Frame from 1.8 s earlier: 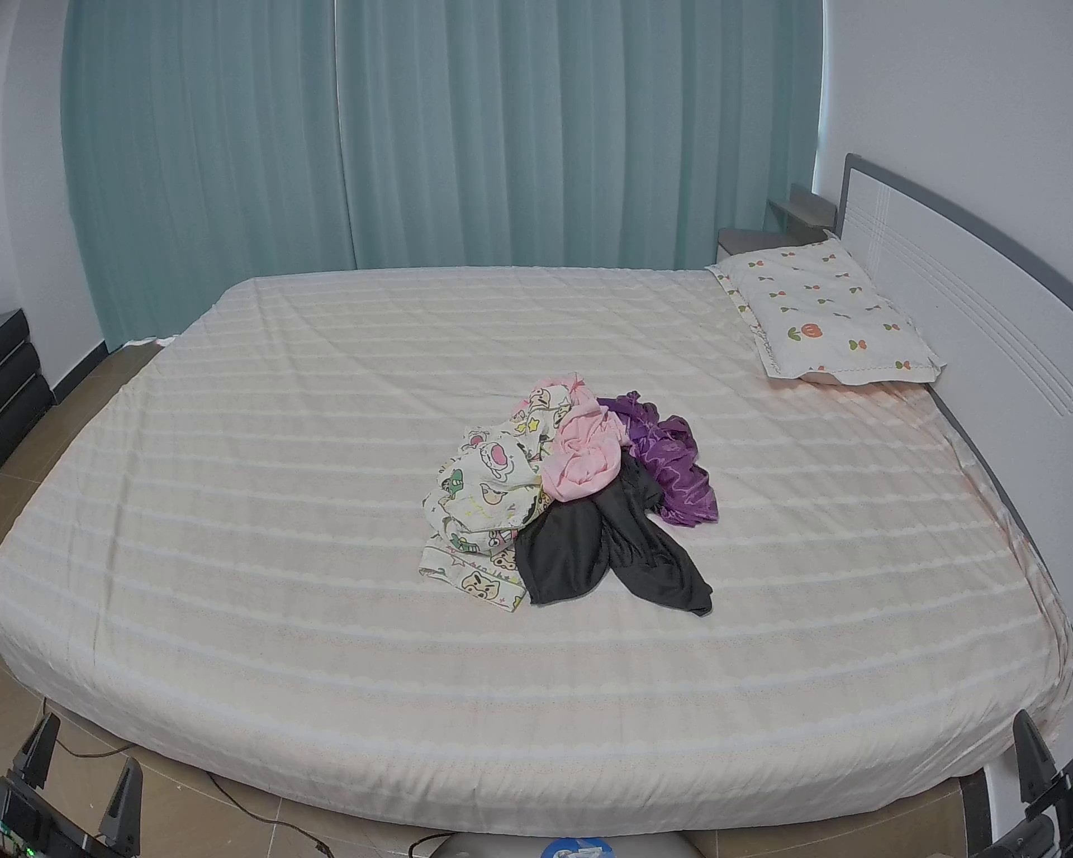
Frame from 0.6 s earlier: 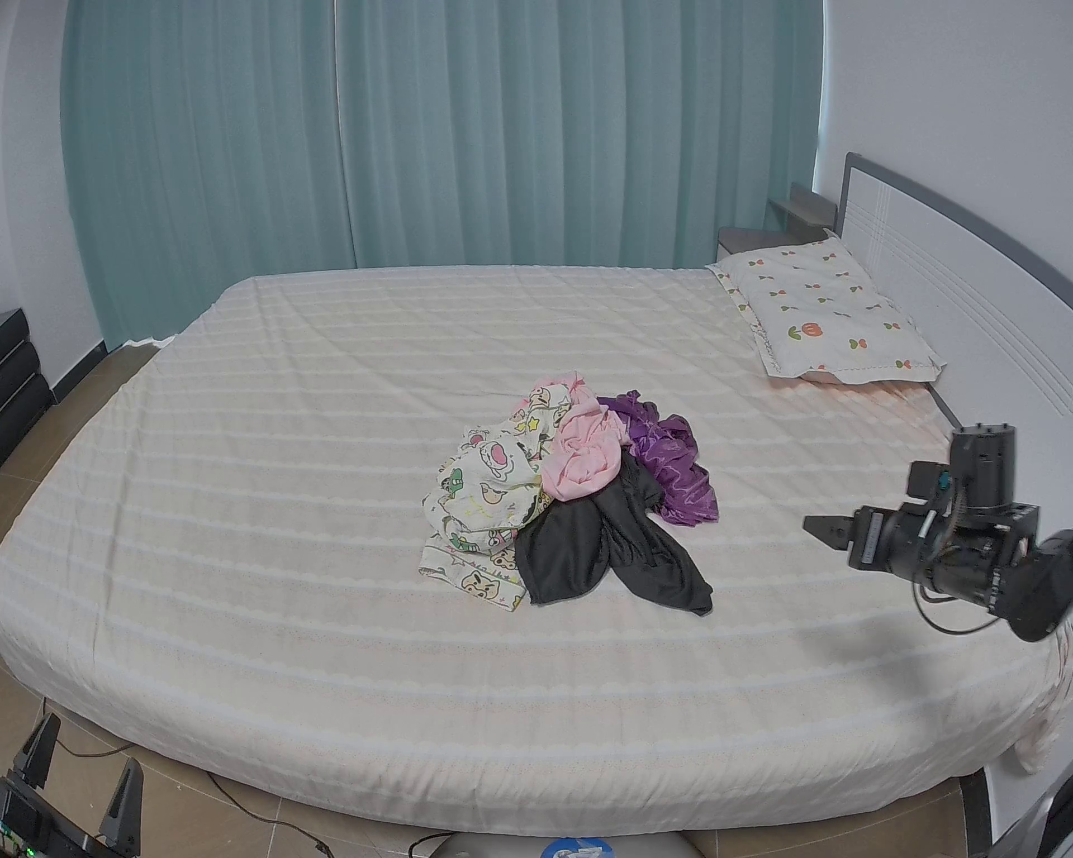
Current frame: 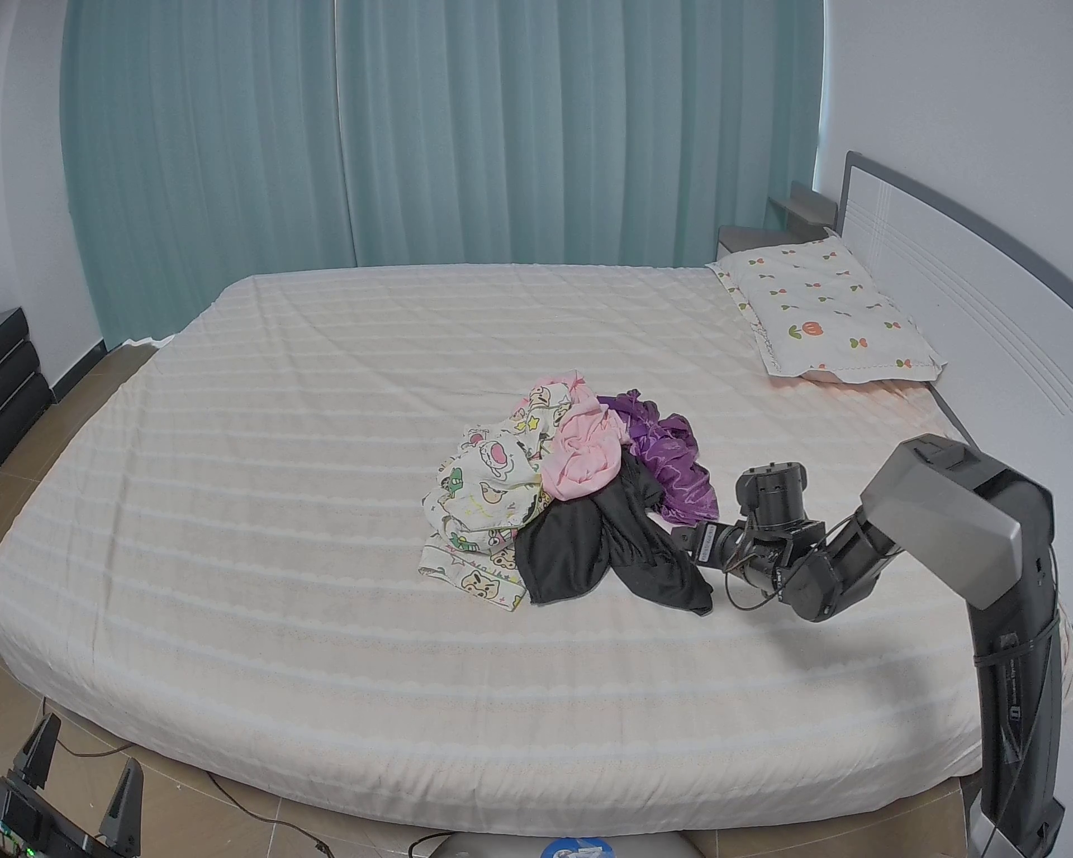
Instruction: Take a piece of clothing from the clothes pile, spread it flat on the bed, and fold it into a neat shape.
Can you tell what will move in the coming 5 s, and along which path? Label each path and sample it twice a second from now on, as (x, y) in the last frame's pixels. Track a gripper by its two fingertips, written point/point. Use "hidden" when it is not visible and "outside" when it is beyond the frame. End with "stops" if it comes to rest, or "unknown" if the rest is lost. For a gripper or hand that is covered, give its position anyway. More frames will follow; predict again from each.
black T-shirt: (607, 540) (607, 540) (609, 540) (611, 540) (617, 540) (624, 544) (627, 546) (627, 546) (627, 545) (629, 541) (641, 520)
robot's left gripper: (56, 717)/(134, 761) (56, 717)/(134, 761) (39, 700)/(110, 743) (48, 577)/(116, 613) (236, 541)/(324, 542) (429, 547)/(510, 520) (513, 575)/(579, 540) (527, 584)/(588, 548) (529, 587)/(581, 554) (542, 574)/(545, 571) (513, 478)/(516, 473)
robot's right gripper: (673, 530)/(736, 543) (648, 563)/(703, 571) (683, 576)/(687, 577) (695, 578)/(698, 580) (709, 578)/(712, 580) (721, 578)/(724, 580) (722, 584)/(725, 586) (721, 586)/(724, 587) (719, 585)/(722, 586) (720, 570)/(723, 572) (739, 472)/(741, 474)

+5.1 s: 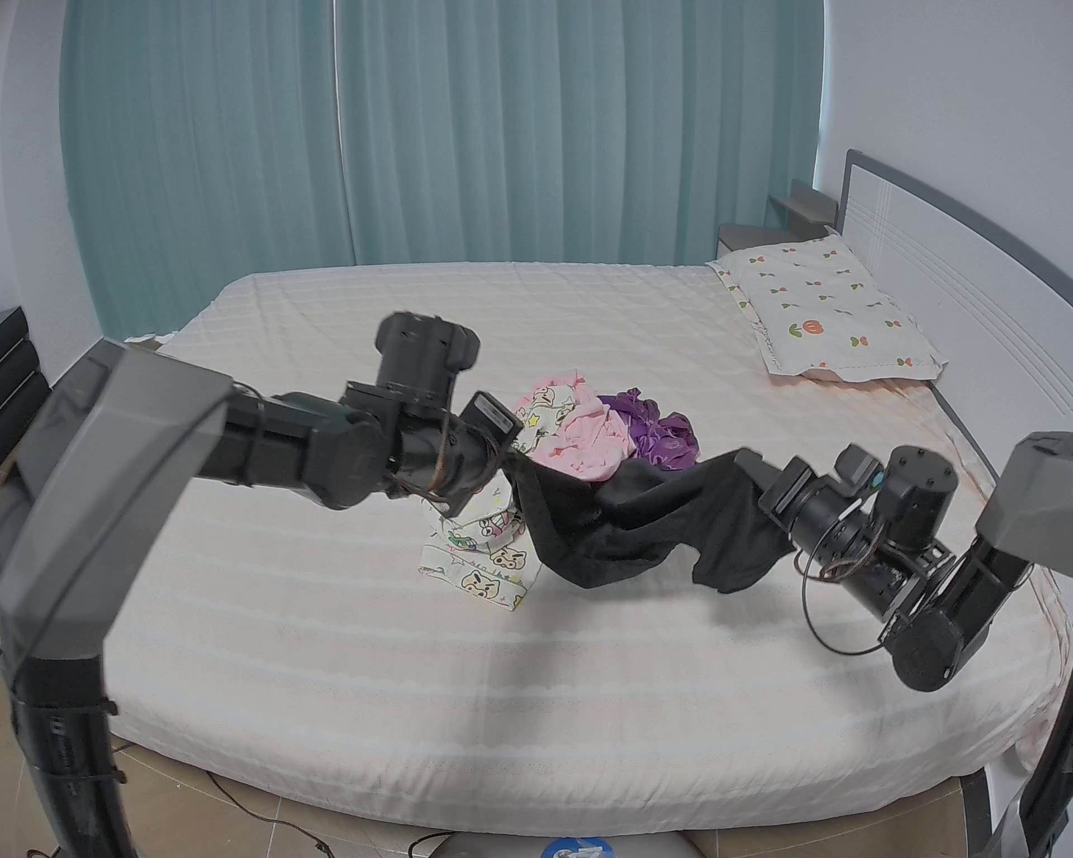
black T-shirt: (644, 516) (633, 550) (621, 582) (617, 590) (622, 573) (629, 556) (632, 548) (634, 539) (635, 541) (644, 558) (646, 602)
robot's left gripper: (504, 444)/(507, 440) (462, 467)/(465, 462) (470, 518)/(473, 513) (462, 520)/(465, 515) (444, 508)/(447, 502) (421, 491)/(424, 486) (401, 470)/(403, 464) (379, 449)/(381, 443) (373, 446)/(376, 439) (382, 469)/(384, 462) (429, 567)/(432, 561)
robot's right gripper: (751, 431)/(753, 433) (747, 411)/(749, 413) (726, 479)/(728, 481) (725, 483)/(727, 485) (728, 451)/(730, 453) (718, 411)/(721, 413) (703, 378)/(706, 380) (687, 350)/(689, 353) (690, 343)/(692, 345) (723, 390)/(726, 392) (752, 448)/(754, 450)

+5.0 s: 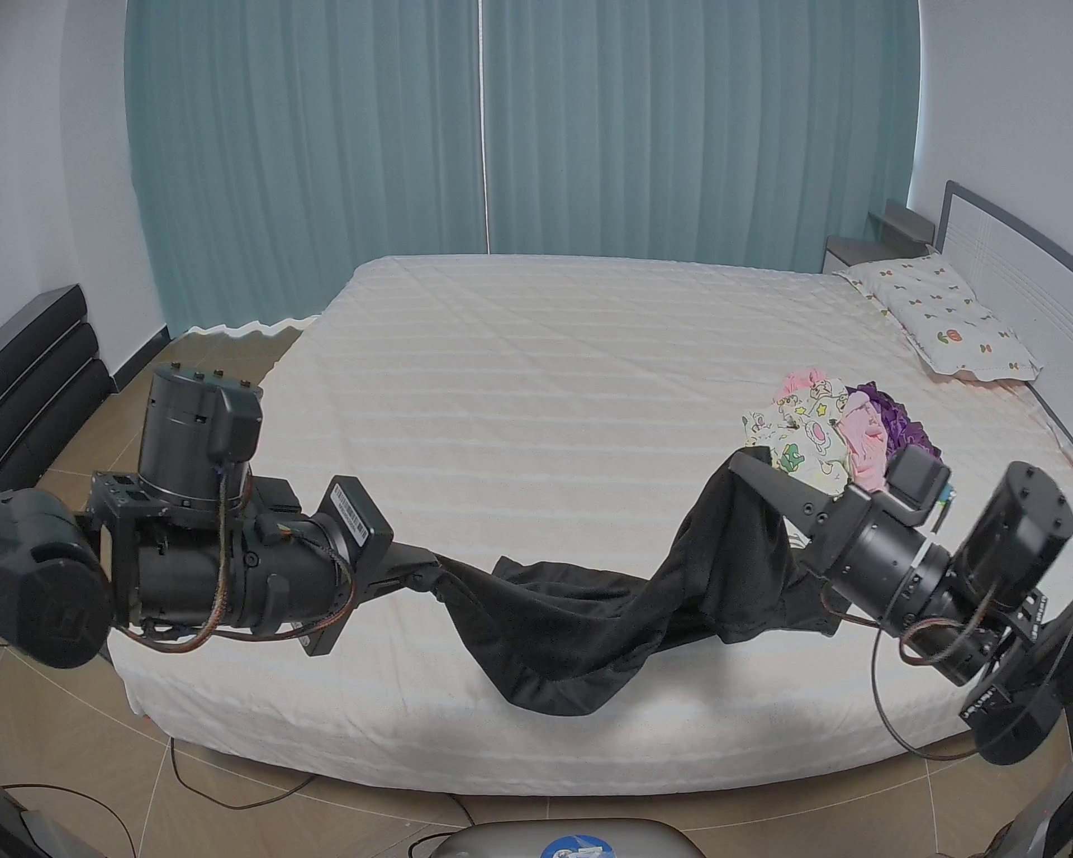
black T-shirt: (646, 602) (708, 556) (663, 576) (607, 576) (604, 613) (602, 642) (602, 654) stops
robot's left gripper: (429, 567)/(432, 561) (323, 426)/(325, 417) (359, 394)/(361, 386) (401, 395)/(403, 389) (418, 413)/(423, 401) (398, 480)/(427, 409) (395, 510)/(427, 439) (376, 563)/(416, 493) (352, 673)/(407, 620) (347, 702)/(417, 672) (353, 723)/(428, 704)
robot's right gripper: (752, 448)/(754, 450) (992, 155)/(988, 161) (840, 184)/(841, 188) (753, 299)/(756, 301) (739, 350)/(746, 355) (719, 397)/(765, 431) (719, 420)/(763, 461) (736, 460)/(780, 502) (772, 547)/(817, 587) (778, 574)/(822, 611) (777, 578)/(821, 615)

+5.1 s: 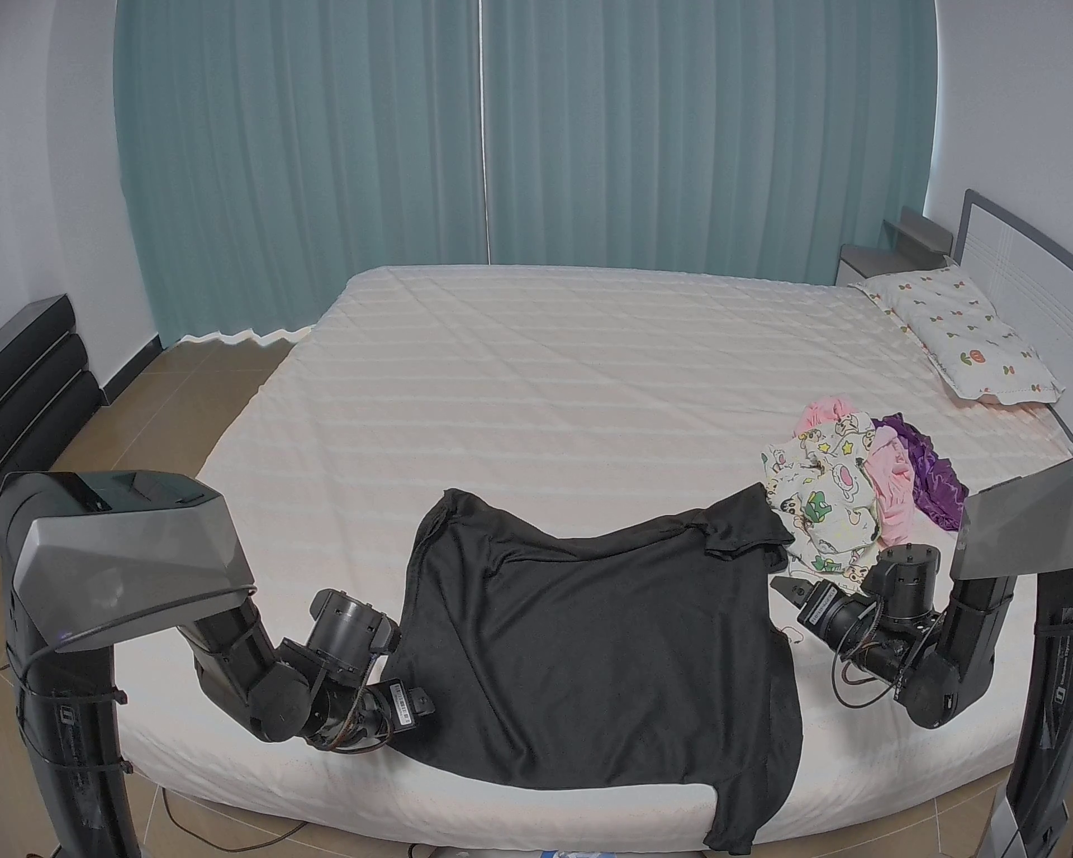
black T-shirt: (602, 654) (595, 654) (584, 657) (580, 659) (583, 661) (592, 666) stops
robot's left gripper: (355, 724)/(425, 707) (350, 750)/(354, 749) (324, 756)/(328, 755) (314, 754)/(318, 753) (311, 754)/(315, 753) (307, 767)/(311, 767) (303, 784)/(307, 783) (273, 780)/(351, 773) (288, 739)/(362, 714) (311, 713)/(373, 667) (317, 710)/(376, 660)
robot's right gripper: (778, 578)/(821, 615) (775, 611)/(823, 640) (768, 659)/(818, 679) (787, 682)/(790, 683) (816, 698)/(819, 699) (855, 691)/(858, 691) (860, 693)/(862, 693) (836, 683)/(876, 688) (800, 573)/(848, 601) (715, 504)/(761, 550) (683, 525)/(730, 569)

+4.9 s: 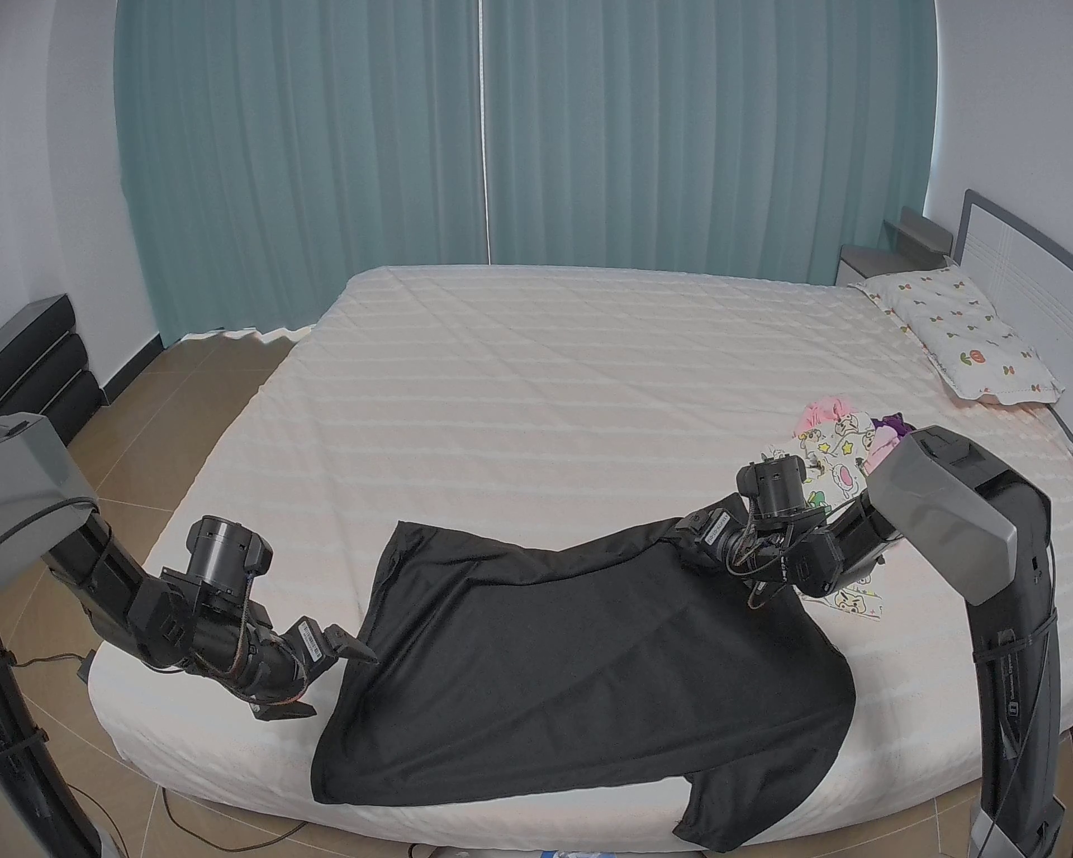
robot's left gripper: (316, 709)/(375, 659) (319, 711)/(378, 661) (320, 712)/(378, 663) (320, 713)/(379, 664) (320, 713)/(379, 663) (320, 712)/(378, 662) (329, 611)/(376, 546) (362, 525)/(407, 468) (376, 528)/(422, 483) (382, 538)/(430, 496) (400, 525)/(403, 523)
robot's right gripper: (683, 523)/(731, 567) (689, 521)/(733, 562) (718, 500)/(720, 503) (708, 421)/(729, 449) (708, 380)/(741, 427) (686, 379)/(721, 425) (699, 458)/(742, 500) (737, 528)/(786, 569) (756, 519)/(803, 561) (749, 527)/(796, 567) (748, 523)/(794, 563)

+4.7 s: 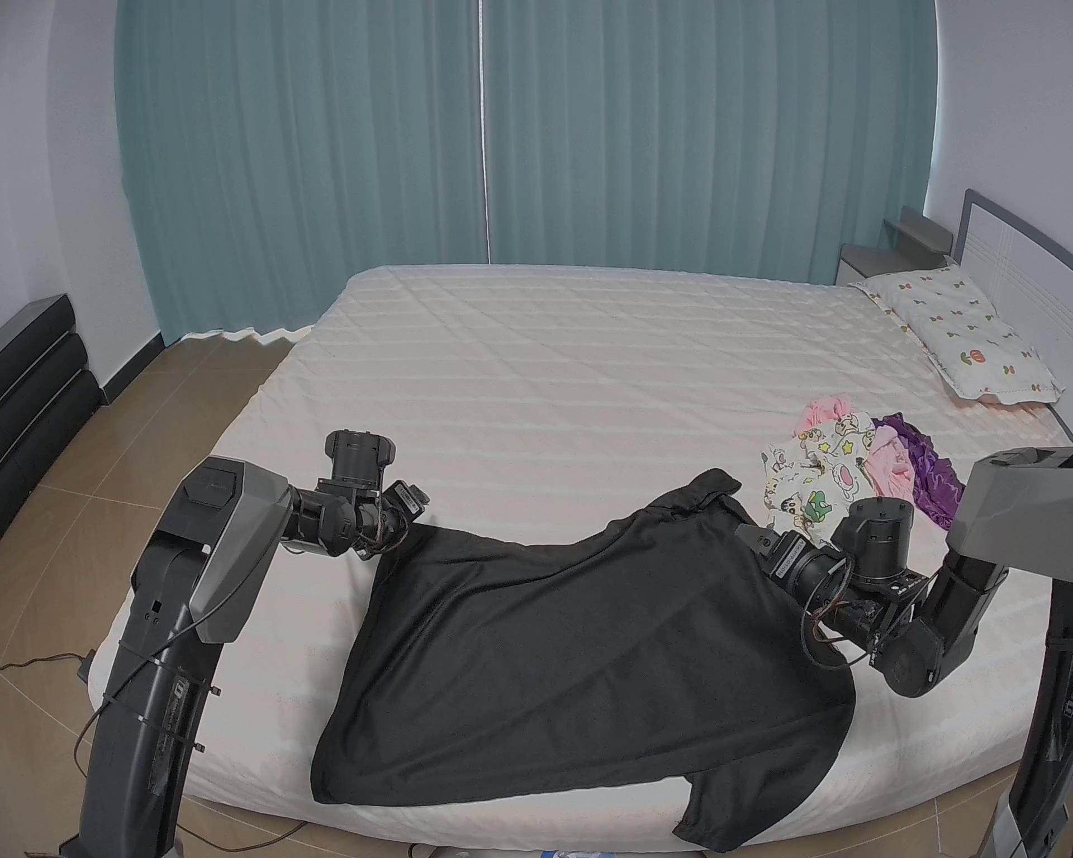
black T-shirt: (593, 664) (590, 660) (586, 656) (582, 652) (575, 651) (572, 651) (573, 653) (573, 654) (573, 654) (573, 619) (572, 598)
robot's left gripper: (388, 536)/(426, 503) (389, 519)/(392, 517) (365, 510)/(367, 508) (348, 498)/(350, 496) (339, 489)/(341, 487) (331, 495)/(343, 482) (317, 506)/(351, 453) (314, 556)/(350, 496) (303, 663)/(347, 609) (299, 727)/(350, 684) (310, 709)/(367, 670)
robot's right gripper: (745, 525)/(792, 565) (750, 521)/(796, 562) (755, 519)/(801, 561) (757, 520)/(803, 561) (758, 520)/(803, 561) (758, 521)/(803, 563) (758, 520)/(803, 561) (740, 508)/(786, 549) (746, 533)/(793, 572) (783, 599)/(828, 636) (790, 607)/(835, 643)

